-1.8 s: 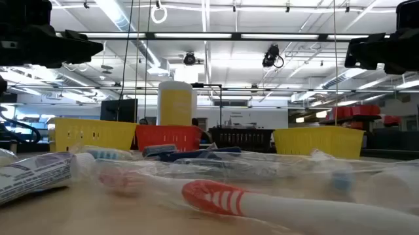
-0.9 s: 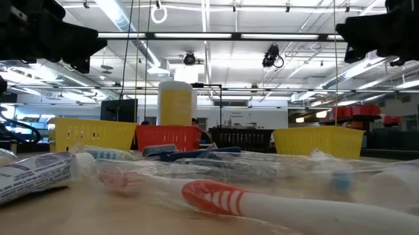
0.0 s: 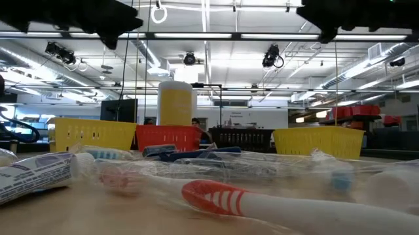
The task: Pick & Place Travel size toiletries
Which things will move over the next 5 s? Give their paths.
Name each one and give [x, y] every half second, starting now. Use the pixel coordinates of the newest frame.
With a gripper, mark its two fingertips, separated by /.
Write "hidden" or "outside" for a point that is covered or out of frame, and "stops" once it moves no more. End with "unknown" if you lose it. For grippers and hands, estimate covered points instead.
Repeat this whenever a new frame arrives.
dark blue razor: [191, 154] [191, 154] [191, 154] [191, 154] [195, 153] [192, 152] [179, 118] [148, 84] [115, 84] hidden hidden
robot's left gripper: [144, 23]/[139, 14] [168, 35]/[162, 27] [187, 65]/[176, 54] [204, 118]/[189, 112] [189, 169]/[169, 173] [189, 171]/[182, 172] [192, 143]/[188, 143] [150, 79]/[148, 79] [96, 115]/[93, 115] [94, 141]/[89, 142] [93, 142]/[88, 143]
robot's right gripper: [299, 5]/[294, 14] [279, 58]/[274, 66] [278, 66]/[273, 74] stops

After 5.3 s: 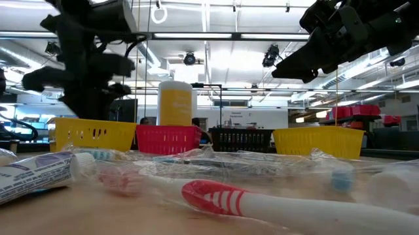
wrapped blue and white toothbrush: [151, 158] [151, 158] [151, 158] [151, 158] [151, 158] [151, 158] [148, 157] [144, 157] [153, 116] [178, 105] [195, 95]
yellow plastic basket: [93, 136] [93, 136] [93, 136] [93, 136] [95, 135] [97, 134] [88, 135] [72, 138] stops
robot's left gripper: [104, 133]/[99, 133] [146, 92]/[145, 90] [158, 59]/[156, 54] [156, 83]/[153, 78] [164, 136]/[161, 130] [173, 146]/[173, 142] [167, 166]/[166, 165] [162, 163]/[162, 163] [165, 102]/[164, 102] [183, 103]/[182, 103] [199, 95]/[199, 95]

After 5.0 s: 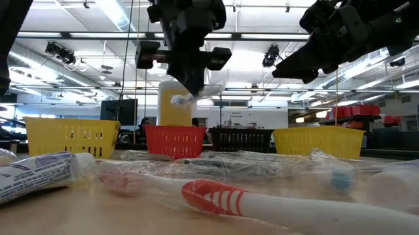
wrapped blue and white toothbrush: [195, 95] [195, 112] [189, 119] hidden hidden hidden hidden hidden hidden hidden hidden
red plastic basket: [175, 142] [175, 142] [175, 142] [181, 142] stops
black plastic basket: [241, 142] [241, 142] [241, 142] [244, 142] [249, 142] stops
robot's left gripper: [199, 95]/[199, 95] [199, 113]/[198, 113] [192, 120]/[192, 120] [189, 134]/[187, 134] [191, 134]/[183, 136] [195, 111]/[188, 112] [168, 75]/[163, 74] [148, 72]/[145, 70] [149, 96]/[150, 89] [152, 131]/[155, 129] [148, 147]/[149, 147]

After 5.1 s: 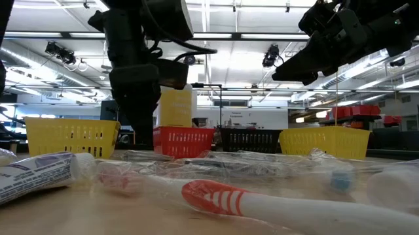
small dark item in clear wrapper: [147, 156] [141, 156] [130, 156] [129, 155] [128, 153] [147, 139] [190, 99] [225, 67] [230, 65] stops
yellow plastic basket: [72, 138] [66, 138] [56, 139] stops
robot's left gripper: [149, 148]/[149, 148] [142, 151]/[142, 151] [127, 150]/[124, 153] [131, 155]/[125, 159] [130, 160]/[127, 162] [140, 150]/[139, 150] [205, 84]/[205, 84] [223, 72]/[223, 72] [236, 62]/[237, 62] [235, 63]/[236, 63] [233, 64]/[234, 64]
robot's right gripper: [276, 72]/[272, 78] [276, 72]/[272, 78] [276, 72]/[272, 78] [276, 72]/[272, 78] [276, 72]/[272, 78] [273, 71]/[271, 77] [260, 57]/[258, 64] [246, 58]/[246, 66] [236, 50]/[237, 58] [237, 56]/[237, 59] [237, 56]/[237, 58]

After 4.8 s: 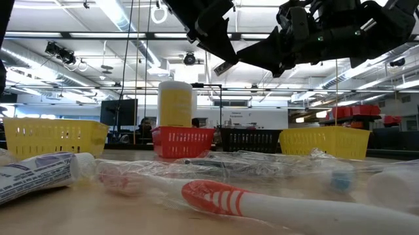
small dark item in clear wrapper: [229, 65] [233, 75] [246, 108] hidden hidden hidden hidden hidden hidden hidden hidden
robot's left gripper: [233, 64]/[234, 64] [230, 65]/[233, 66] [228, 65]/[233, 66] [228, 65]/[233, 66] [229, 67]/[234, 67] [204, 77]/[206, 76] [169, 45]/[167, 41] [177, 60]/[175, 55] [189, 48]/[188, 42] stops
robot's right gripper: [237, 56]/[237, 58] [238, 63]/[238, 65] [251, 109]/[252, 110] [246, 132]/[247, 132] [243, 133]/[247, 131] [239, 81]/[239, 88] [265, 71]/[256, 83] [357, 62]/[339, 86] outside outside/[413, 157] outside/[412, 183]

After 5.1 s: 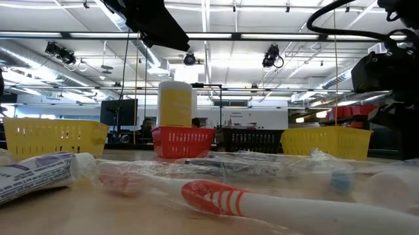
white toothpaste tube: [392, 167] [381, 151] [317, 83] [321, 119] hidden hidden hidden hidden hidden hidden hidden
robot's left gripper: [188, 48]/[188, 42] [188, 48]/[187, 41] [188, 47]/[187, 40] [188, 46]/[187, 39] [188, 47]/[187, 39] [188, 47]/[187, 39] [187, 45]/[186, 37] [199, 58]/[195, 49] [201, 49]/[199, 38] stops
robot's right gripper: outside/[411, 182] [410, 168]/[397, 169] [314, 86]/[311, 89] [326, 130]/[325, 129] [331, 144]/[328, 143] [320, 139]/[316, 137] [274, 70]/[271, 80] [290, 66]/[278, 78] [256, 115]/[242, 115] [256, 164]/[243, 154] [254, 165]/[247, 159]

